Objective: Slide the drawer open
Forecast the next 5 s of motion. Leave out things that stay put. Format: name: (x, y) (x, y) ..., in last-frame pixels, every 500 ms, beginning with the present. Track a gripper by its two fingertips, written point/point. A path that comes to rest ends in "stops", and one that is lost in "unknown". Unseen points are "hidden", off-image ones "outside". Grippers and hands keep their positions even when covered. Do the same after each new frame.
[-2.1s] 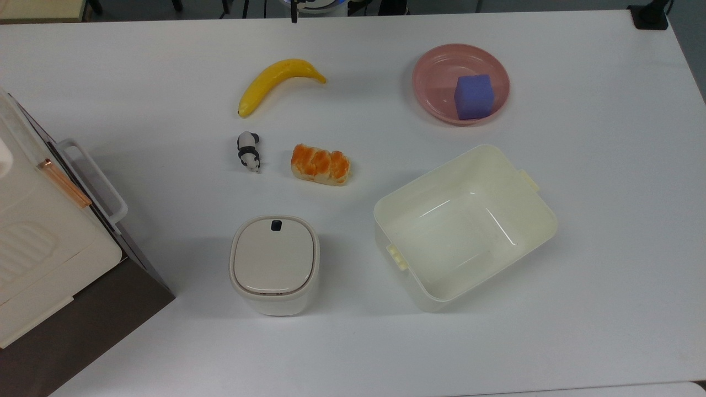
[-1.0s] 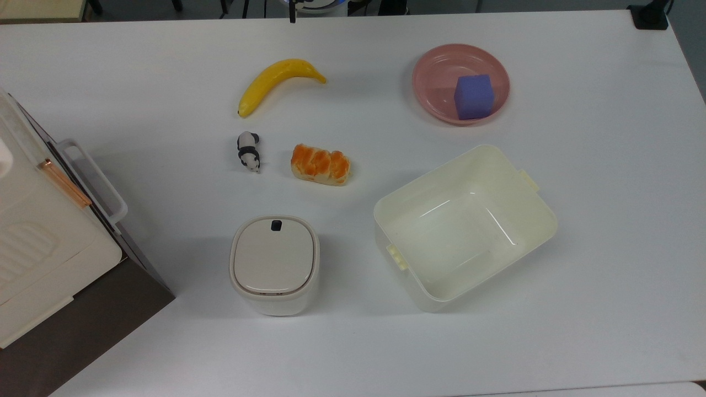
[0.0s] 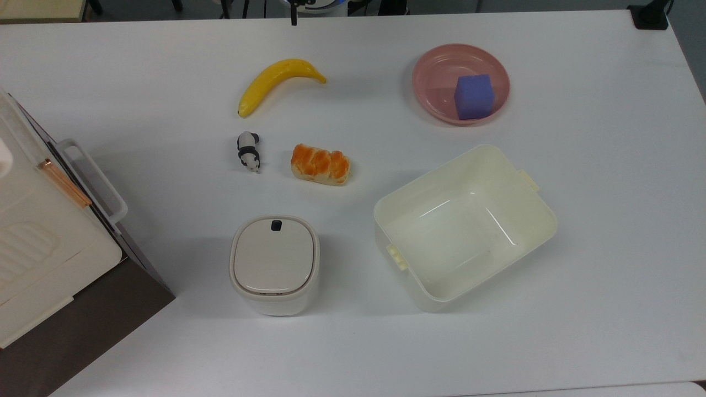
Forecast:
gripper: (231, 15)/(291, 21) (216, 23)/(276, 22) (200, 59)/(259, 50) (181, 85)/(239, 71) (165, 119)/(222, 104) (128, 145)/(182, 126) (110, 168)/(164, 150) (99, 175)/(150, 159) (91, 180)/(135, 167) (84, 185)/(128, 172) (87, 187)/(123, 178)

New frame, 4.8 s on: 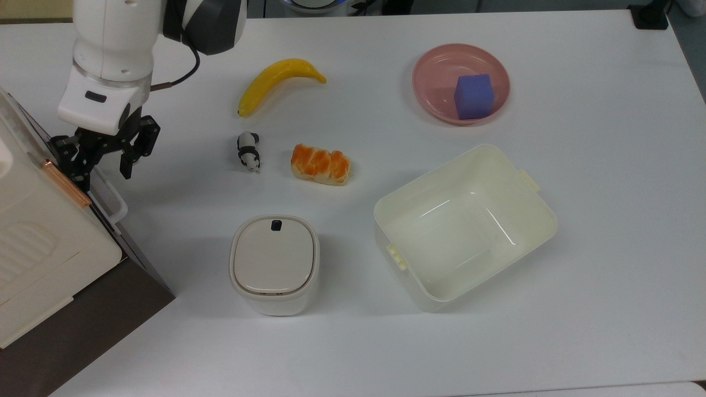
gripper: (85, 187)/(124, 177) (87, 187)/(122, 178) (91, 184)/(125, 175) (97, 181)/(131, 171) (92, 177)/(127, 168) (95, 177)/(125, 169) (96, 184)/(126, 177) (97, 187)/(124, 180) (100, 186)/(117, 182) (104, 185)/(112, 183) (106, 183)/(114, 181)

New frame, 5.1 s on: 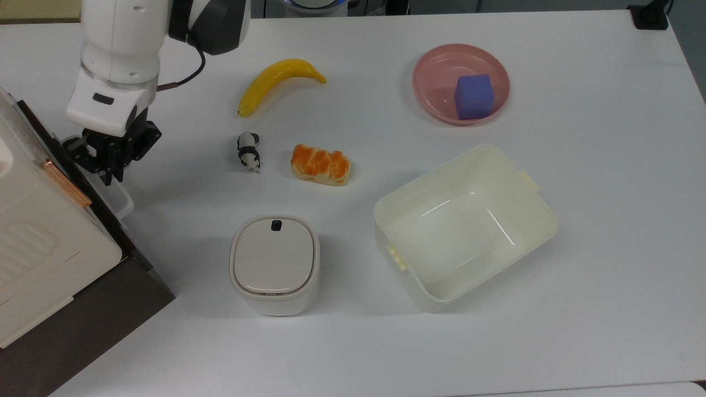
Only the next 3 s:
brown wooden drawer with white handle: (53, 212) (83, 191) (100, 179) stops
gripper: (108, 182)/(116, 179) (138, 163)/(145, 161) (157, 151)/(163, 149) (152, 143)/(182, 134) (194, 113)/(245, 95) (227, 94)/(285, 87) (225, 58)/(286, 63)

